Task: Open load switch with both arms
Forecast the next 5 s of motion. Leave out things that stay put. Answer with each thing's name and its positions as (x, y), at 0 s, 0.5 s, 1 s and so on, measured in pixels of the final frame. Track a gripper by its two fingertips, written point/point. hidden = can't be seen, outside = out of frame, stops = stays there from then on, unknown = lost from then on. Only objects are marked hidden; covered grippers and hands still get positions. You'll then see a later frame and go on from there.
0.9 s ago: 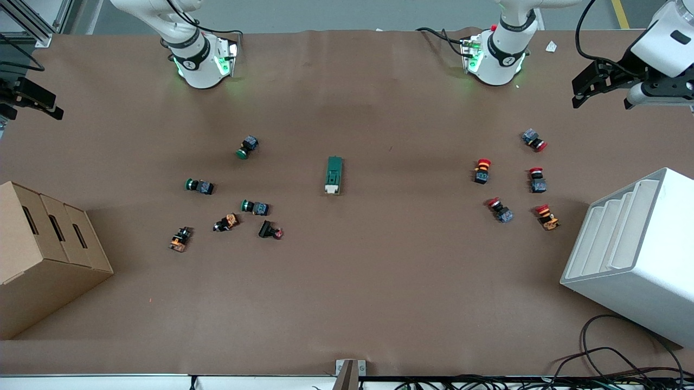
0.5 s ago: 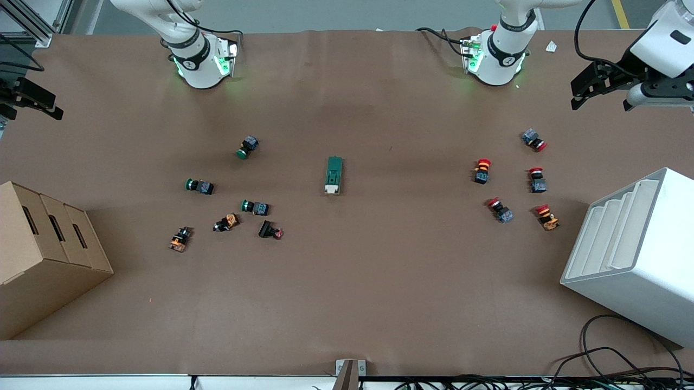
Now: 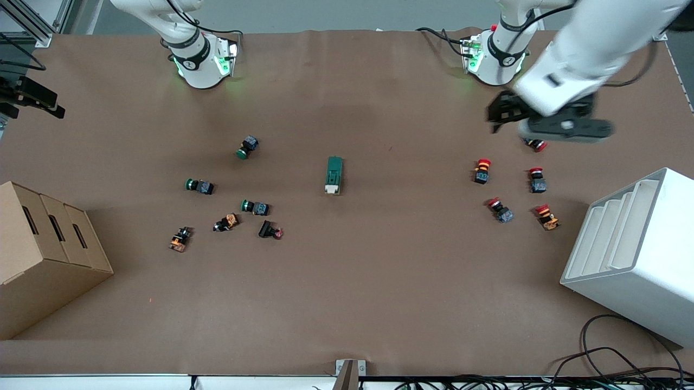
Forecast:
robot's left gripper: (491, 131)/(537, 134) (388, 142)/(426, 145) (329, 153)/(361, 152) (312, 151)/(340, 147) (316, 151)/(343, 151) (320, 158)/(347, 158) stops
robot's right gripper: (19, 114)/(63, 114) (19, 113)/(63, 113) (14, 114)/(59, 114) (32, 147)/(74, 147) (95, 178)/(129, 181) (208, 172)/(233, 193) (290, 181)/(301, 208) (318, 180)/(328, 206) (319, 165)/(331, 190) (314, 151)/(327, 175) (313, 143)/(327, 166)

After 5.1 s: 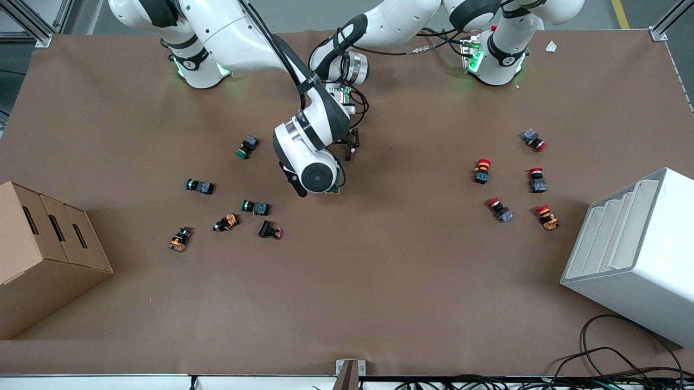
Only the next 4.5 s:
robot's left gripper: (323, 160)/(349, 161) (323, 160)/(349, 161) (324, 160)/(350, 160) (317, 145)/(345, 140) (329, 147)/(364, 136) (412, 171)/(455, 162) (522, 145)/(572, 143) (563, 118)/(613, 120) (576, 108)/(625, 110) (575, 109)/(623, 109)
robot's right gripper: (312, 142)/(327, 165) (297, 146)/(316, 167) (198, 172)/(229, 187) (84, 180)/(121, 181) (29, 174)/(70, 175) (33, 162)/(73, 161) (14, 153)/(57, 152) (6, 133)/(53, 133) (15, 111)/(61, 110) (10, 109)/(56, 109)

